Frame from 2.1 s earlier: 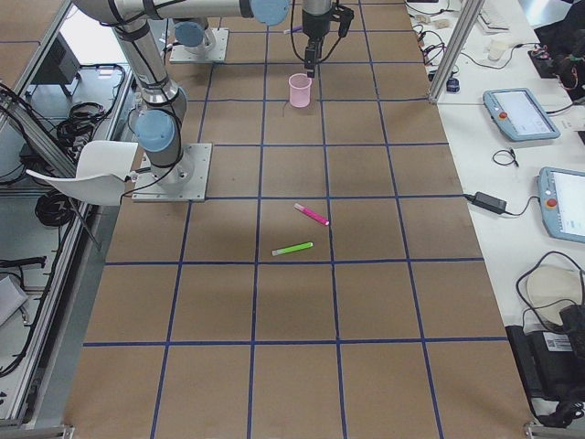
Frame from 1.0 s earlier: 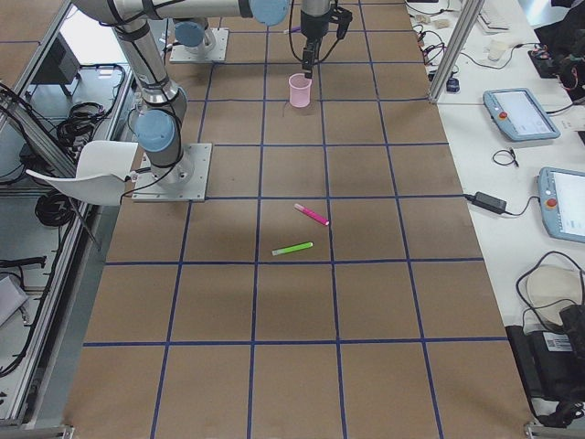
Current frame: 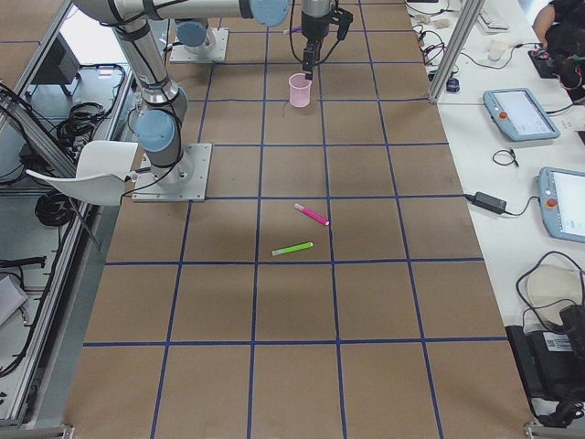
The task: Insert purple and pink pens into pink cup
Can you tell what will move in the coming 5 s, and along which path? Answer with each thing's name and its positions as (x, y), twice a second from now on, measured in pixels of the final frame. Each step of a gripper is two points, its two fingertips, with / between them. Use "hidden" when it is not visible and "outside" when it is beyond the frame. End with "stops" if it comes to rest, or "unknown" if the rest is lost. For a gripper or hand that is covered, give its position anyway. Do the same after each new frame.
pink pen: (312, 214) (312, 214) (312, 214) (312, 214) (312, 214) (312, 214) (312, 214) (312, 214) (312, 214) (316, 206) (334, 168)
robot's left gripper: outside outside (303, 1)/(310, 9) (301, 15)/(307, 24) (298, 20)/(305, 28) (299, 23)/(306, 31) (299, 25)/(305, 32) (300, 28)/(302, 31) (303, 26)/(305, 28) stops
robot's right gripper: (316, 61)/(309, 78) (316, 62)/(310, 79) (326, 86)/(315, 102) (343, 138)/(326, 154) (344, 176)/(326, 193) (340, 198)/(324, 215) (338, 207)/(322, 225) (335, 210)/(321, 225) (331, 214)/(322, 222) (332, 213)/(329, 216) (354, 182)/(351, 185)

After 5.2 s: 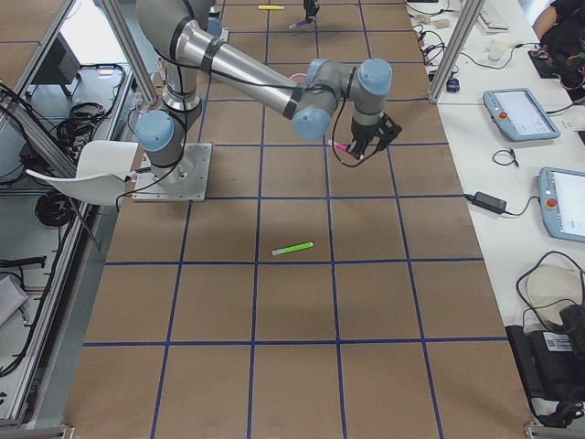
pink pen: (344, 148) (333, 113) (322, 78) (315, 66) (310, 75) (305, 83) (301, 90) stops
robot's left gripper: (307, 22)/(309, 23) (313, 21)/(315, 22) (317, 18)/(318, 19) (318, 18)/(319, 19) (318, 15)/(319, 17) (319, 15)/(320, 16) (320, 14)/(320, 15) (321, 15)/(322, 16) (328, 19)/(328, 20) (321, 30)/(321, 32) (314, 39)/(314, 41)
robot's right gripper: (362, 144)/(358, 147) (353, 81)/(351, 84) (337, 58)/(334, 60) (328, 61)/(325, 63) (322, 67)/(320, 69) (316, 72)/(313, 74) (316, 66)/(308, 72) (328, 50)/(319, 62) (331, 62)/(326, 78) (320, 72)/(317, 89) (317, 74)/(315, 92)

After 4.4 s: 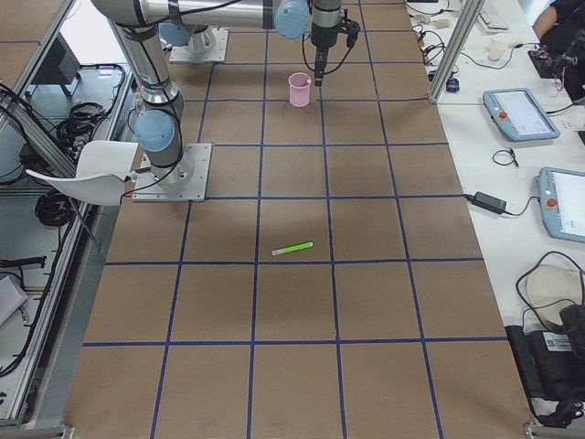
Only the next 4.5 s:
robot's left gripper: (323, 27)/(323, 29) (315, 38)/(314, 40) (317, 45)/(316, 48) (320, 55)/(320, 57) (318, 64)/(318, 67) (316, 68)/(316, 71) (317, 65)/(316, 71) (323, 46)/(323, 60) (333, 2)/(336, 16) outside
robot's right gripper: (321, 69)/(318, 86) (318, 75)/(316, 94) (312, 64)/(312, 82) stops

